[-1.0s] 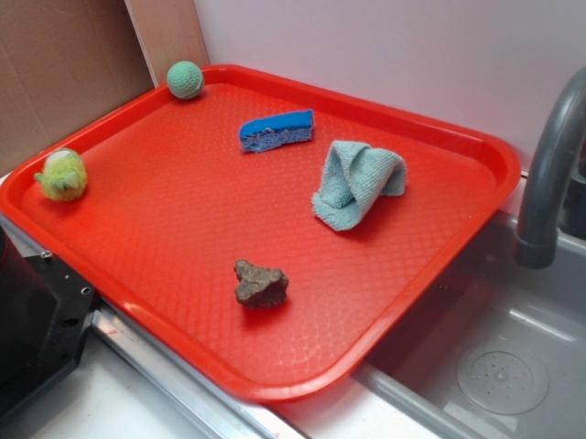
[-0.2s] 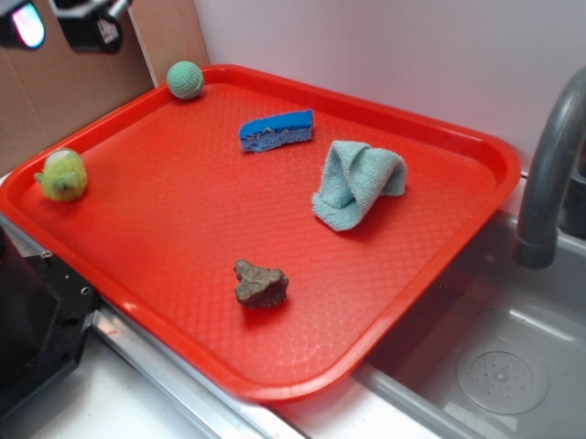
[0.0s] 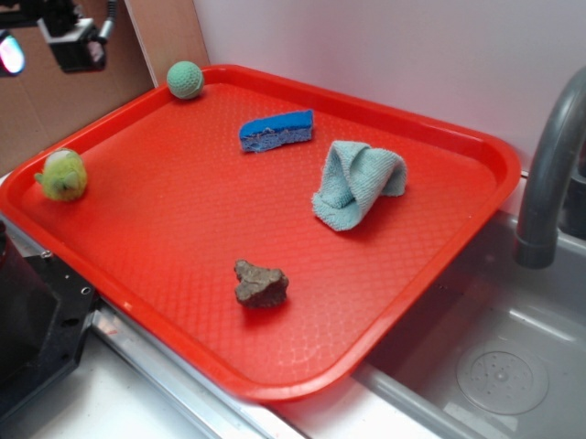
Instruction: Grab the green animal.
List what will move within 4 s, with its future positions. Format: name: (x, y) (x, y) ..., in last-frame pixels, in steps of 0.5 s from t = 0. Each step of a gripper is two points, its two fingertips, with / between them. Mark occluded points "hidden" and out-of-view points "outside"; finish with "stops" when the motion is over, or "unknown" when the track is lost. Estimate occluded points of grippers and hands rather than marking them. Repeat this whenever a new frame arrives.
green plush animal: (63, 176) (63, 176) (63, 176) (72, 160) (44, 114) (72, 86) (138, 70) (184, 55) (151, 44)
black robot gripper: (15, 75)/(70, 72) (6, 139)/(43, 123) (38, 186)/(97, 166) (51, 180)/(99, 164) (20, 131)/(74, 119) (56, 104)/(106, 101) (138, 91)/(176, 101) (198, 78)/(226, 97) (169, 64)/(195, 81)

